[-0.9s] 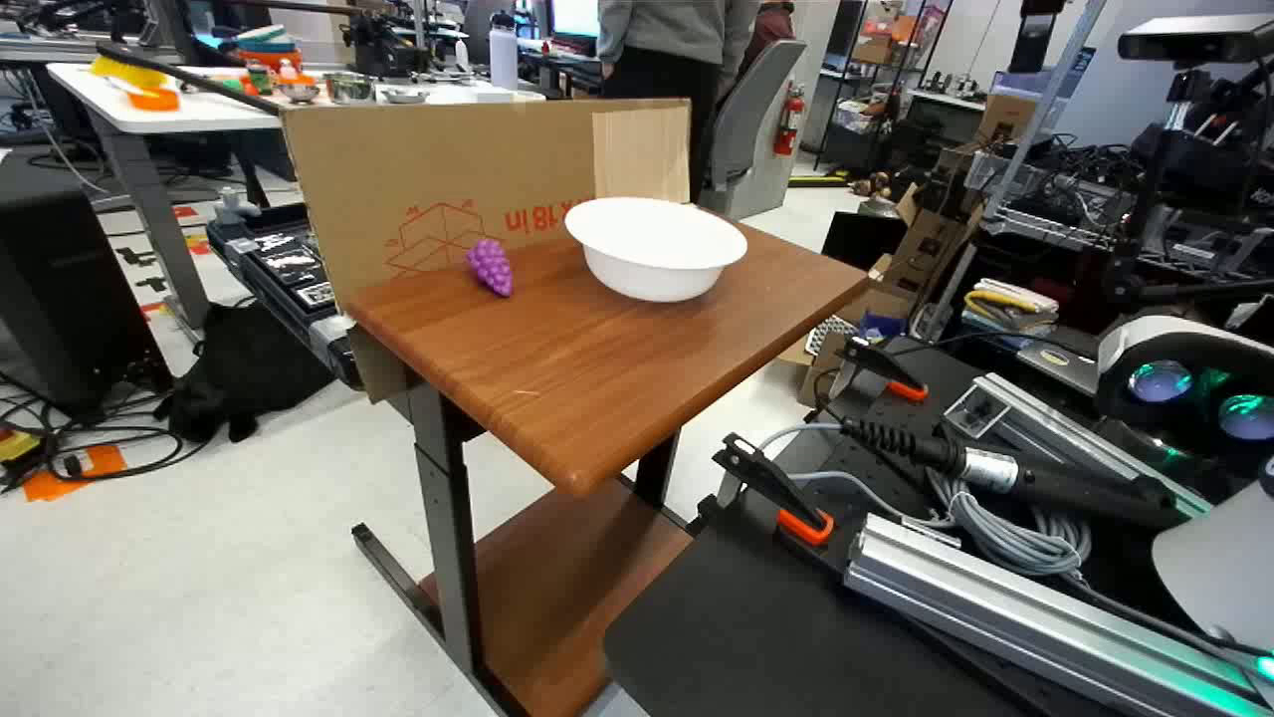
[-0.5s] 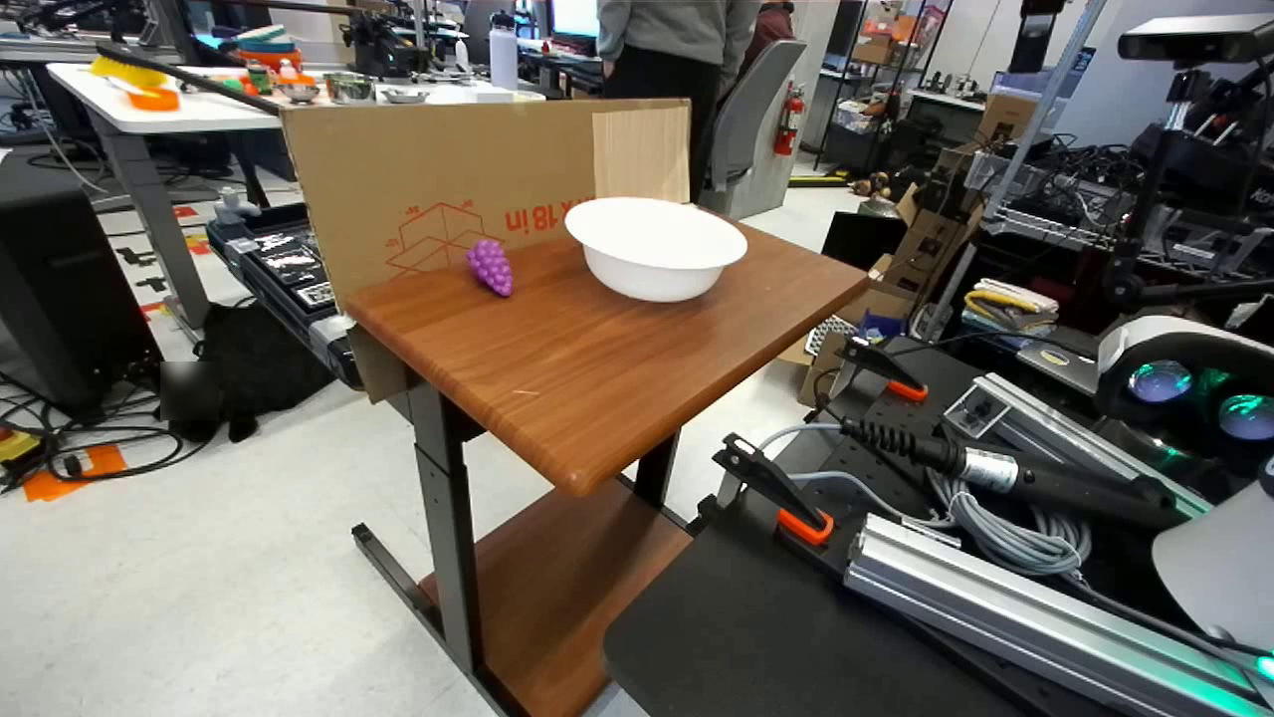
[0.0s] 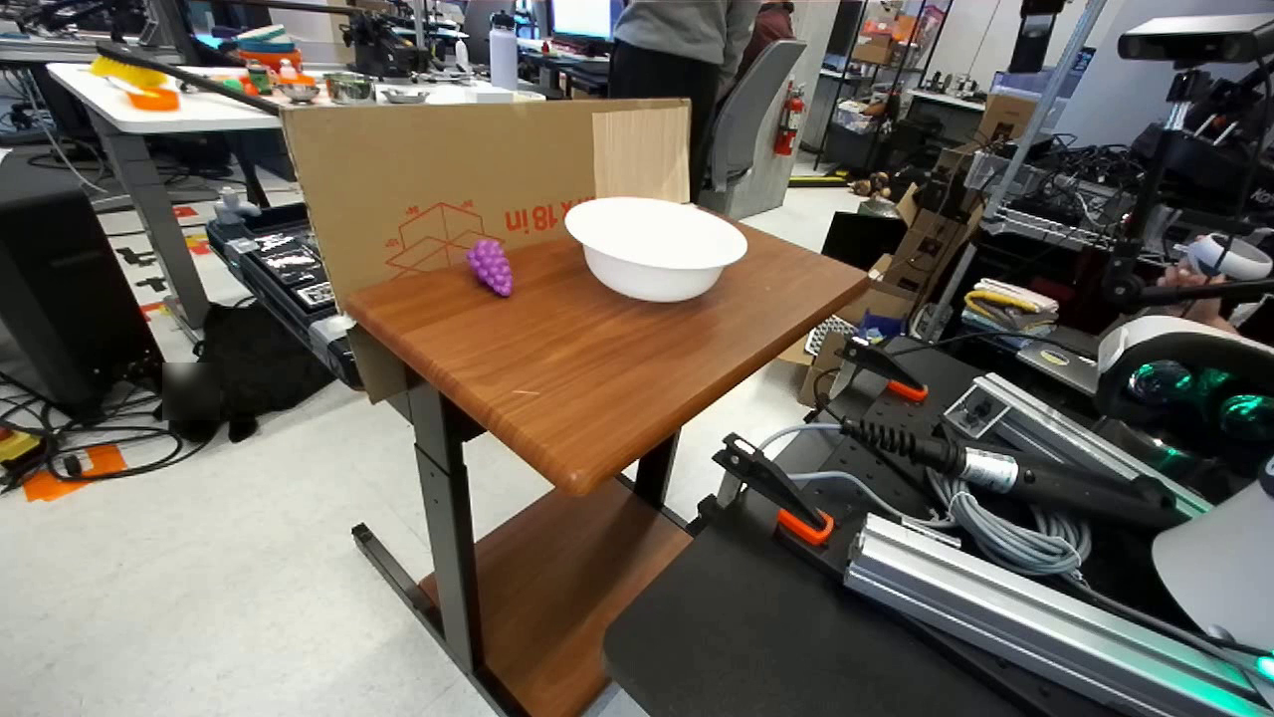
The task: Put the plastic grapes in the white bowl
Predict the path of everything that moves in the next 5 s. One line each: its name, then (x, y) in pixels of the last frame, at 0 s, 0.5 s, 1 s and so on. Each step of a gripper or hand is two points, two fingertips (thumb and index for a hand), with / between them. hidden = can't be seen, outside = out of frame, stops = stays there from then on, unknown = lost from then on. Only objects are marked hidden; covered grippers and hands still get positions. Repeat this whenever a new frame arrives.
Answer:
white VR controller: (1222, 261) (1062, 321) hidden hidden hidden hidden hidden hidden hidden (1071, 394) hidden
human hand: (1188, 263)/(1165, 281) (1043, 326)/(1017, 339) outside outside outside outside outside outside outside (1053, 400)/(1035, 394) outside
gripper: (1025, 66)/(1025, 73) (915, 36)/(903, 29) (725, 75)/(685, 60) (614, 140)/(553, 135) (551, 167)/(478, 168) (547, 194)/(476, 201) (552, 221)/(485, 234) (556, 221)/(488, 235) (567, 221)/(499, 237) (536, 203)/(463, 210) (534, 229)/(462, 234)

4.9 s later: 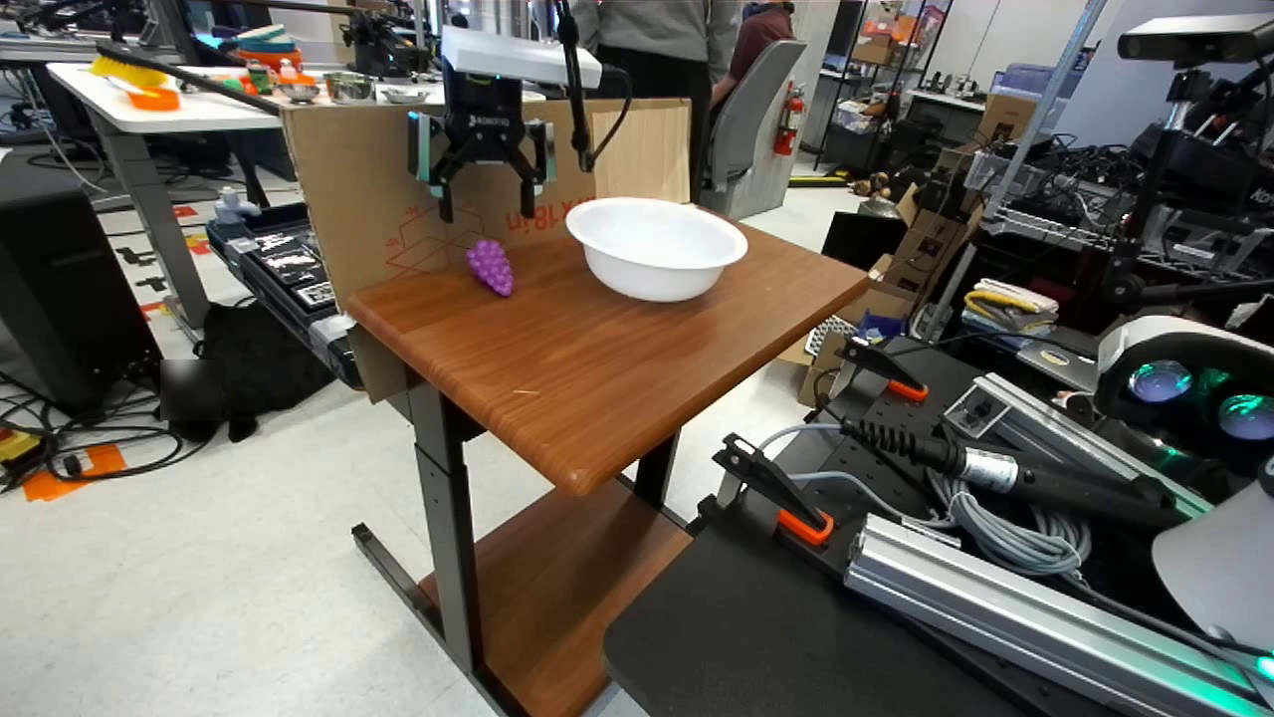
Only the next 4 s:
purple plastic grapes: (490, 265) (491, 265) (512, 263) (521, 190) (549, 127) (689, 217) (701, 253) stops
white bowl: (655, 247) (654, 247) (647, 241) (651, 244) (655, 247) (657, 247) (681, 243) stops
white VR controller: hidden hidden (1089, 398) (1152, 357) hidden hidden hidden hidden hidden
gripper: (528, 216)/(455, 221) (546, 251)/(475, 259) (533, 267)/(497, 272) (516, 216)/(479, 217) (571, 141)/(534, 134) (708, 236)/(678, 232) (735, 261)/(681, 256) (738, 260)/(679, 254) (738, 229)/(680, 219)

